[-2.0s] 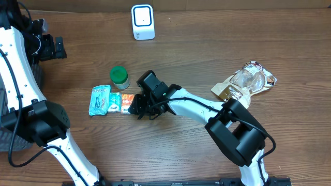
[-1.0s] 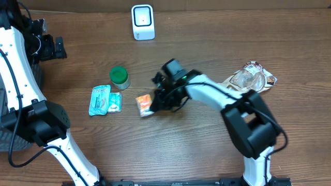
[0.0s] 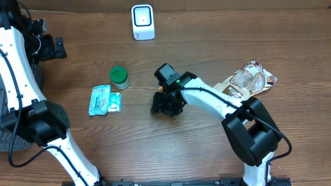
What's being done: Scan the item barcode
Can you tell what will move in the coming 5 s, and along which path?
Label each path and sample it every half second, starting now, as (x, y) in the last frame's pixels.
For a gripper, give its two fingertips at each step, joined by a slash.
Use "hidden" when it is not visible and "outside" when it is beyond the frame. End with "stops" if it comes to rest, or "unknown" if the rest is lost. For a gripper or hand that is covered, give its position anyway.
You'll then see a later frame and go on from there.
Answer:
small orange tissue pack: (162, 96) (162, 96) (162, 96) (159, 100) (159, 100) (159, 100) (160, 101) (160, 98) (164, 88) stops
robot's right gripper: (153, 112)/(164, 113) (175, 75)/(175, 75) (172, 89)/(172, 89) (177, 113)/(177, 113) (163, 87)/(173, 82) (162, 92)/(168, 87) (164, 96)/(164, 95) (165, 92)/(165, 92) (165, 87)/(173, 89) (168, 87)/(175, 88) (169, 89)/(174, 89)

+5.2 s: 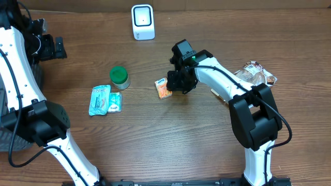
small orange tissue pack: (163, 88) (163, 89) (159, 77) (155, 51) (169, 45) (163, 48) (162, 21) hidden hidden hidden hidden
robot's right gripper: (169, 89)/(174, 89) (167, 94)/(170, 94) (161, 95)/(161, 95) (164, 60)/(164, 60) (178, 53)/(178, 53) (165, 74)/(165, 74) (166, 9)/(166, 9) (152, 3)/(152, 3) (149, 21)/(149, 21) (150, 20)/(150, 20) (152, 25)/(152, 25)

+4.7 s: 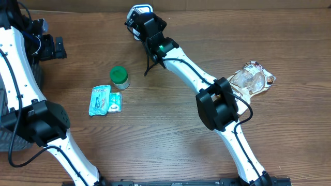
small orange tissue pack: hidden hidden hidden (218, 79) (238, 83) (249, 84) stops
small teal tissue pack: (114, 102) (114, 102) (114, 102) (114, 102) (114, 102) (114, 102) (114, 102) (114, 102) (114, 102) (119, 104) (131, 107)
robot's right gripper: (151, 21)/(151, 21) (152, 21)/(152, 21) (183, 61)/(183, 61) (216, 82)/(216, 82) (244, 82)/(246, 83) (235, 77)/(247, 82) (159, 68)/(175, 71) (119, 92)/(133, 92) (116, 103)/(125, 102) (120, 106)/(120, 106) (143, 109)/(143, 109)

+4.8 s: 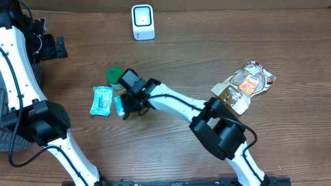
small teal tissue pack: (122, 105) (142, 108) (148, 108) (148, 108) (148, 108) (150, 93) (153, 76) (153, 77) (160, 64) (169, 24) hidden
robot's right gripper: (129, 108)/(129, 108) (151, 107)/(157, 103) (149, 105)/(156, 102) (152, 104)/(158, 102) (153, 113)/(157, 111) (150, 111)/(150, 111) (160, 82)/(160, 82) (160, 82)/(160, 82) (165, 93)/(165, 93) (169, 4)/(169, 4) (154, 1)/(155, 1)

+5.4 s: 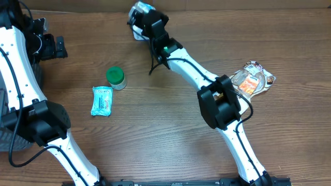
small teal tissue pack: (144, 10) (141, 15) (141, 18) (163, 26) (208, 60) (213, 74) (215, 80) stops
robot's right gripper: (151, 14)/(151, 14) (148, 18)/(148, 17) (147, 23)/(147, 22) (174, 39)/(174, 39) (216, 64)/(216, 64) (218, 83)/(223, 84) (210, 77)/(234, 81) (155, 58)/(177, 55) (112, 78)/(132, 64) (106, 84)/(123, 68) (108, 82)/(120, 71)

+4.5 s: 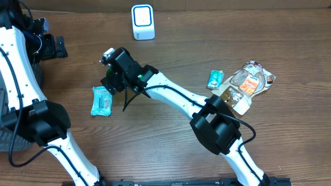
jar with green lid: (116, 78) (115, 78) hidden (153, 90) stops
robot's right gripper: (106, 84)/(123, 68) (108, 82)/(120, 71) (115, 83)/(125, 74) (143, 90)/(154, 81) (143, 96)/(158, 83) (142, 99)/(161, 85) (142, 99)/(158, 82) (149, 101)/(156, 88) (146, 98)/(161, 94) (142, 96)/(163, 85) (141, 96)/(154, 78)

